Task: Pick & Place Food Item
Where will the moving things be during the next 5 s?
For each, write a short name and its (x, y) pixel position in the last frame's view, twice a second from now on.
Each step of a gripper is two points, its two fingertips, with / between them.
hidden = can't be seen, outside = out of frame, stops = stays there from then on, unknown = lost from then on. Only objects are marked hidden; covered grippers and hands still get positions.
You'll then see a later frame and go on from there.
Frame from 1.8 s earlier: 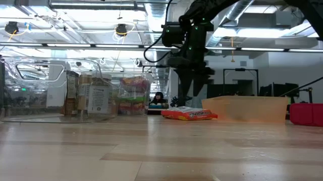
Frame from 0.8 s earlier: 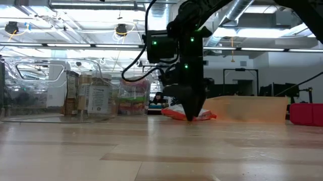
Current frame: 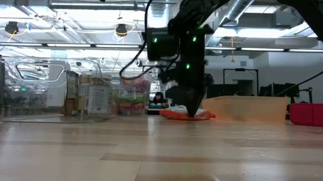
orange ramen packet: (187, 113) (192, 62) (193, 17) (185, 2) (179, 1) (180, 2) (181, 2) (183, 2) (188, 1) (178, 1) (140, 42)
robot's right gripper: (191, 117)/(191, 117) (193, 49)/(193, 49) outside outside outside outside outside outside outside outside outside

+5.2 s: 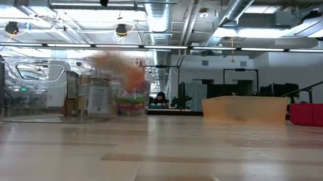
orange ramen packet: (120, 69) (164, 114) (164, 114) (164, 114) (164, 114) (164, 114) (164, 114) (162, 113) (168, 99) (166, 53) (148, 28)
robot's left gripper: outside outside outside (152, 3)/outside (172, 40)/(176, 37) (165, 96)/(168, 97) (164, 104)/(167, 103) (157, 114)/(159, 115) (165, 104)/(165, 104) (170, 48)/(170, 48) (151, 23)/(151, 23)

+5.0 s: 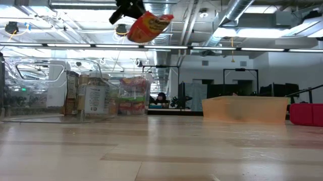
orange ramen packet: (148, 28) (145, 30) (133, 44) (121, 57) (114, 73) (109, 82) stops
robot's left gripper: (151, 23)/(151, 23) (146, 25)/(146, 25) (136, 40)/(136, 40) (121, 55)/(121, 55) (115, 67)/(115, 67) (109, 80)/(109, 80) (110, 80)/(110, 80) (110, 78)/(115, 77) (131, 56)/(137, 54) (144, 56)/(144, 56) (143, 79)/(143, 79)

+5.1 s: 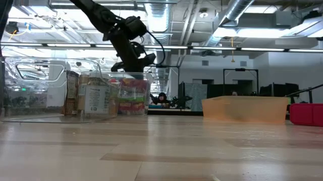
robot's left gripper: (143, 81)/(143, 81) (142, 83)/(142, 83) (143, 49)/(143, 48) (111, 42)/(111, 42) (108, 47)/(108, 47) outside outside outside stops
robot's right gripper: outside outside outside outside outside outside outside (293, 30)/(296, 33) outside outside (315, 100)/(315, 100)

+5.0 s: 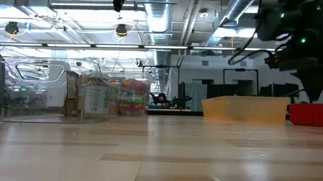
patterned spice jar with red lid: (312, 115) (307, 115) (284, 115) (284, 115) (284, 115) (284, 115) (277, 115) (250, 115) stops
robot's right gripper: (315, 100)/(315, 100) (312, 110)/(312, 110) (268, 100)/(268, 100) (254, 70)/(254, 70) (302, 68)/(303, 74) outside/(316, 93) (318, 118)/(303, 120) (296, 98)/(283, 112) (304, 82)/(299, 100) (258, 48)/(235, 65) (262, 79)/(240, 90)

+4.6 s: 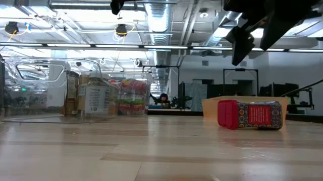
patterned spice jar with red lid: (250, 115) (251, 115) (251, 115) (244, 96) (225, 49) (206, 1) hidden hidden hidden hidden hidden
robot's right gripper: (261, 49)/(235, 65) (265, 90)/(240, 97) (274, 133)/(246, 122) (264, 122)/(248, 117) (249, 17)/(239, 47) outside/(209, 14) outside outside outside outside outside

